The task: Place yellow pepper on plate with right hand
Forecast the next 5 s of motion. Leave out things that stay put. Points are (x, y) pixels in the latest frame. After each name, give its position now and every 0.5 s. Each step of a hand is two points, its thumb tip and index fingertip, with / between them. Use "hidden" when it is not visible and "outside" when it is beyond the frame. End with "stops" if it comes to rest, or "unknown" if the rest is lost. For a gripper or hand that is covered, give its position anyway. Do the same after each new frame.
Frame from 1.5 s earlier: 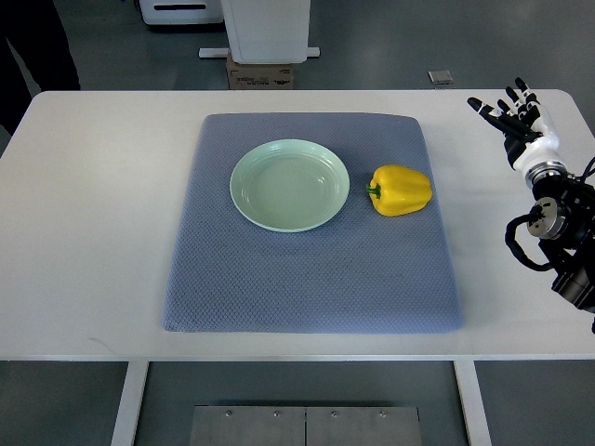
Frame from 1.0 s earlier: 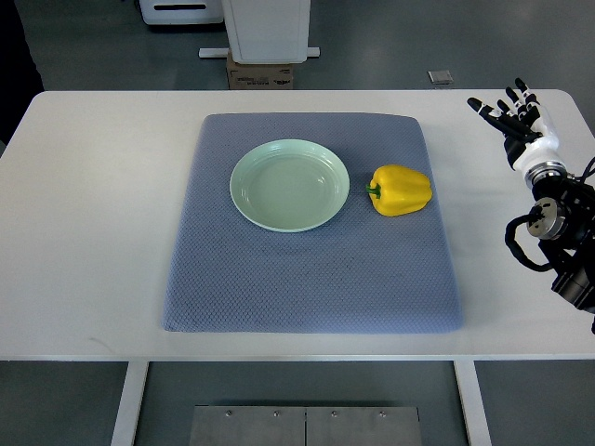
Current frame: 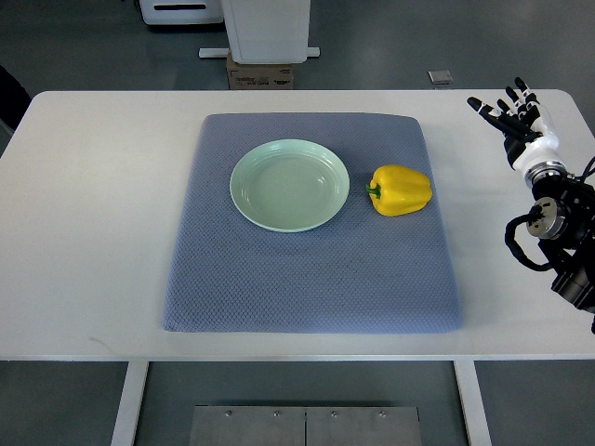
right five-fingered robot hand: (469, 99)/(518, 79) (468, 100)/(517, 79) (468, 100)/(517, 80) (465, 97)/(513, 73) (441, 84)/(477, 35) (417, 97)/(428, 23) (409, 131)/(401, 56) (404, 169)/(380, 97) (399, 207)/(359, 139) (404, 215)/(362, 149) (404, 216)/(362, 150)

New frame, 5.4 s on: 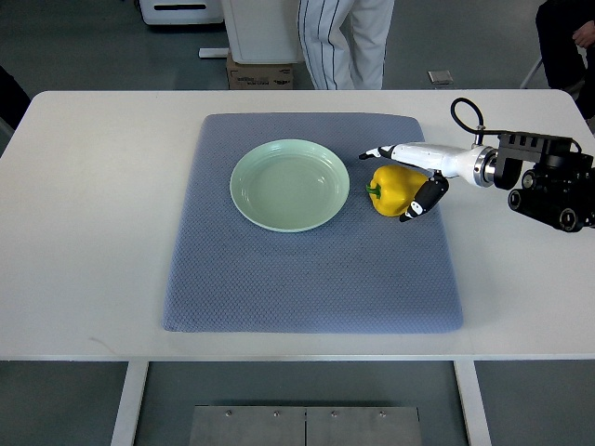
yellow bell pepper: (400, 190) (400, 191) (397, 193) (391, 177) (384, 159) (361, 141) (318, 159) (324, 165) (322, 168) (315, 173) (317, 173)
right five-fingered robot hand: (401, 220)/(360, 157) (400, 219)/(363, 174) (392, 218)/(362, 177) (386, 202)/(358, 161) (378, 184)/(351, 142) (355, 168)/(325, 124) (313, 185)/(283, 141) (318, 191)/(291, 147) (320, 194)/(290, 143) (323, 195)/(286, 119) (296, 151)/(289, 63)

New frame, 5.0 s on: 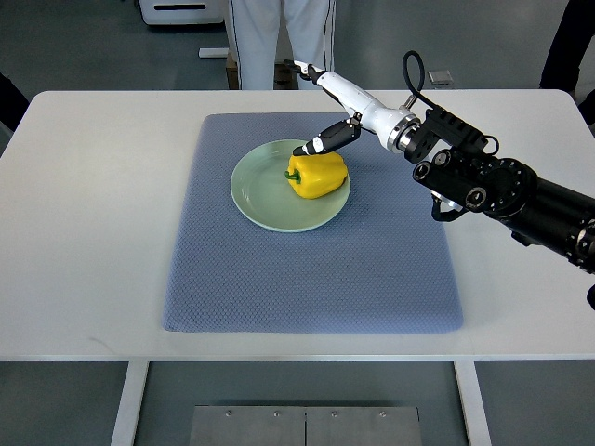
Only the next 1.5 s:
right five-fingered robot hand: (294, 152)/(285, 62) (335, 134)/(345, 69) (376, 115)/(405, 76) (409, 100)/(453, 81)

